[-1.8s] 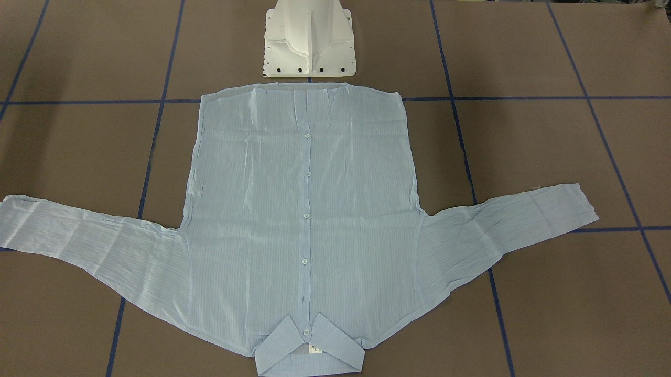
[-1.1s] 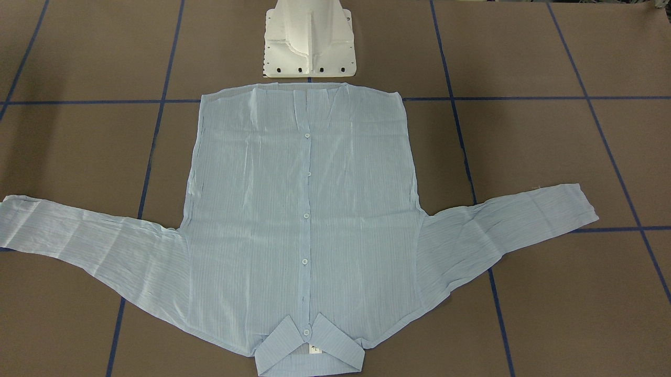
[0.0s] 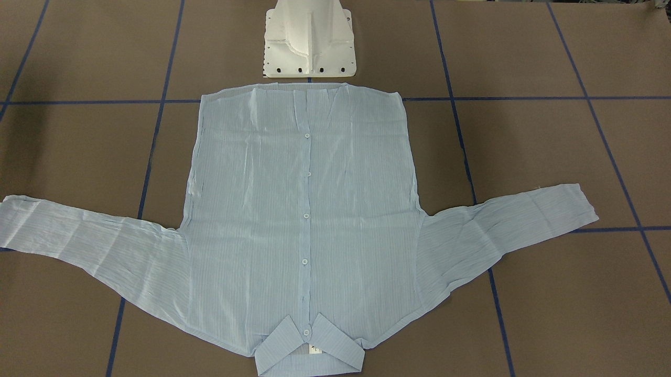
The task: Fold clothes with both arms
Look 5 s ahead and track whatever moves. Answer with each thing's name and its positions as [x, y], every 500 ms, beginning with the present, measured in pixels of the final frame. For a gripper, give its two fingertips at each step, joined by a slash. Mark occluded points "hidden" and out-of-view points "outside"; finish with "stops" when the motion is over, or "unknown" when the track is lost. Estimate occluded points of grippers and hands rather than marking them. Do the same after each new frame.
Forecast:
light blue button-up shirt: [300, 224] [300, 224] [300, 224] [300, 224] [300, 224] [300, 224] [300, 224] [300, 224] [300, 225] [308, 224] [319, 223]
robot's right gripper: outside outside [4, 223]/outside [5, 227]/outside outside [2, 226]/outside [1, 228]/outside outside outside outside [132, 221]/[132, 221]

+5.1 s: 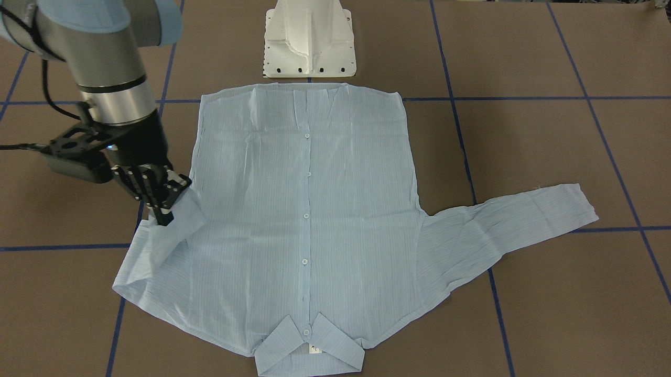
robot's left gripper: outside outside outside outside outside [670, 204]/[630, 192] [614, 199]/[588, 194] [593, 191]/[569, 187] [585, 191]/[568, 188] [575, 189]/[575, 188] [557, 188]/[557, 188]
robot's right gripper: [167, 223]/[167, 223] [284, 238]/[284, 238] [358, 241]/[357, 241] [388, 233]/[352, 232] [319, 255]/[271, 251] [146, 234]/[93, 235] [34, 204]/outside [2, 186]/outside stops

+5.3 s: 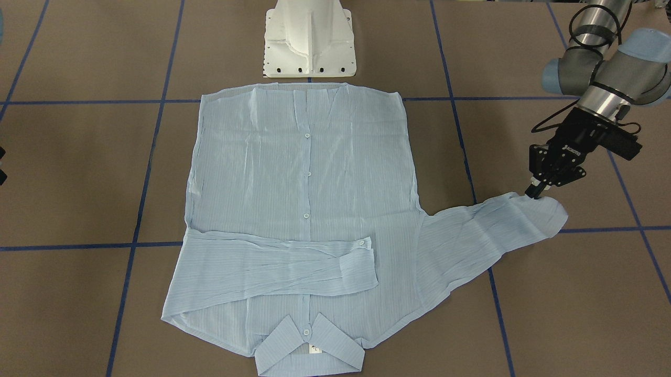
light blue button-up shirt: [323, 224] [314, 224] [305, 224] stops
robot's left gripper: [530, 197]/[530, 197] [430, 224]/[429, 224] [327, 201]/[327, 201] [287, 196]/[287, 196] [267, 183]/[247, 176] [305, 178]/[269, 163] [374, 149]/[339, 131] [422, 115]/[389, 105] [414, 93]/[386, 90] [406, 91]/[387, 90] [404, 94]/[387, 93]
robot's right gripper: [1, 183]/outside [1, 183]/outside [0, 184]/outside outside [1, 186]/outside [60, 183]/[15, 183] [157, 148]/[119, 146] [193, 101]/[159, 100] [201, 93]/[167, 92] stops

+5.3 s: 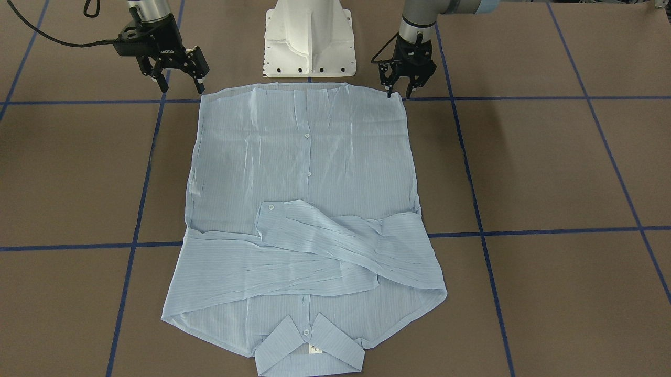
robot's left gripper: [407, 98]/[389, 97] [403, 105]/[386, 104] [399, 108]/[386, 107] [404, 106]/[391, 106] [402, 105]/[391, 105] [396, 104]/[396, 104] [394, 102]/[394, 102] stops
robot's right gripper: [201, 93]/[168, 92] [201, 93]/[168, 92] [202, 93]/[168, 92] [202, 93]/[169, 92] [203, 92]/[169, 92] [204, 92]/[171, 91] [207, 97]/[185, 96] [212, 105]/[193, 104] [212, 103]/[196, 102] stops

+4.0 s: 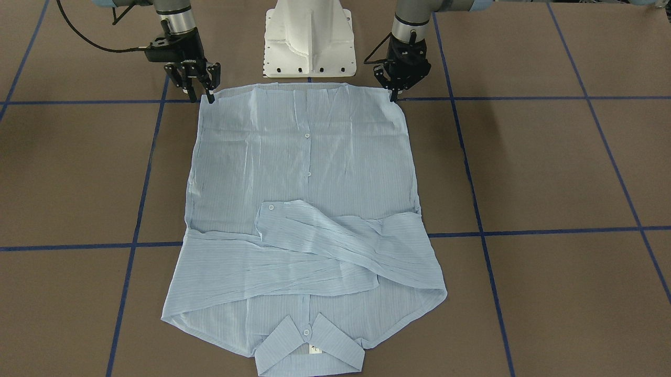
light blue button-up shirt: [304, 224] [304, 224] [304, 224] [304, 207] [304, 184] [305, 163] [307, 154] [309, 184] [311, 214] stops
robot's left gripper: [392, 101]/[392, 101] [393, 100]/[393, 100] [393, 100]/[393, 100] [393, 99]/[393, 99] [396, 82]/[396, 82] [411, 16]/[411, 16] [405, 43]/[405, 43] [431, 106]/[431, 106] [433, 187]/[433, 187] [434, 234]/[434, 234] [439, 242]/[438, 242]
robot's right gripper: [212, 103]/[196, 103] [211, 104]/[196, 104] [211, 103]/[200, 102] [209, 101]/[205, 101] [201, 80]/[201, 80] [184, 20]/[184, 20] [186, 26]/[186, 26] [182, 78]/[182, 78] [186, 173]/[186, 173] [183, 226]/[182, 226] [181, 241]/[177, 239]

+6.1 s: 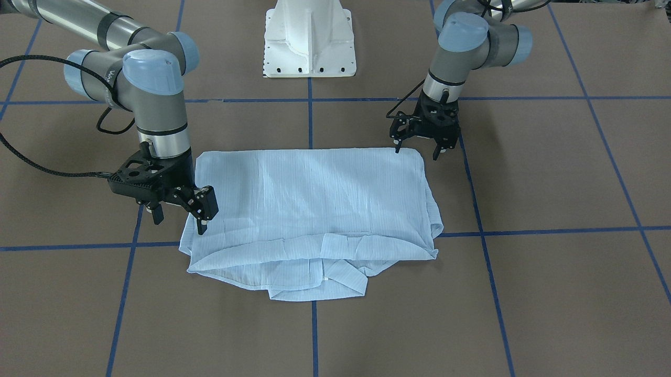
light blue button-up shirt: [312, 217] [314, 217] [315, 218] [346, 222] [390, 236] [407, 258] [412, 265] stops
robot's left gripper: [433, 159]/[399, 152] [425, 157]/[396, 151] [409, 155]/[408, 155] [457, 181]/[456, 181] [525, 260]/[524, 260] [518, 338]/[517, 338] [543, 332]/[513, 325] [560, 318]/[511, 305] [562, 312]/[514, 299] stops
robot's right gripper: [201, 233]/[161, 224] [202, 232]/[162, 223] [203, 232]/[163, 223] [205, 231]/[165, 222] [219, 227]/[179, 219] [245, 220]/[206, 212] [300, 237]/[263, 225] [332, 245]/[301, 230] [332, 249]/[304, 235] [333, 249]/[310, 237] [328, 246]/[319, 241]

